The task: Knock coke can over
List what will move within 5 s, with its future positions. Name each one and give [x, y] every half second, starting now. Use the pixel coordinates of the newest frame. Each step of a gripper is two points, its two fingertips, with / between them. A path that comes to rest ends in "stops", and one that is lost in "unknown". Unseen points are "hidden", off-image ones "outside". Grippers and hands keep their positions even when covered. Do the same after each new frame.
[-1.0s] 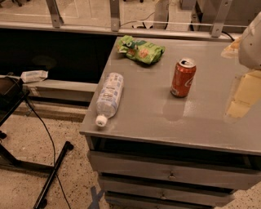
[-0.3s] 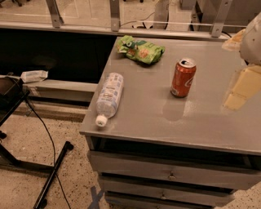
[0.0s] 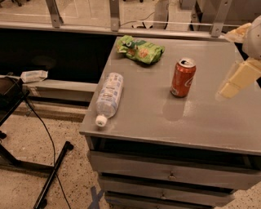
red coke can: [183, 78] [183, 78] [183, 78] [183, 78] [183, 78] [183, 76] [182, 72] [183, 58] [188, 58] [162, 78] [148, 90]
robot gripper: [219, 98]/[226, 37] [204, 85]/[218, 33] [193, 84]/[208, 42] [186, 87]/[201, 49] [180, 84]/[195, 52] [175, 79]/[188, 55] [174, 72]/[184, 59] [173, 62]/[177, 47] [176, 65]/[175, 49] [152, 89]/[154, 71] [139, 102]/[140, 83]

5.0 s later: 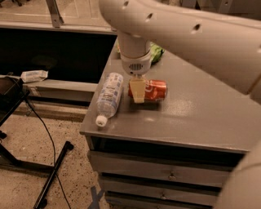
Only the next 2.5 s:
red coke can: [148, 90] [164, 81] stops
robot gripper: [139, 102]/[140, 83] [156, 94]/[155, 76] [157, 93]/[156, 77] [157, 102]/[154, 68] [170, 98]/[167, 64] [184, 94]/[181, 60]

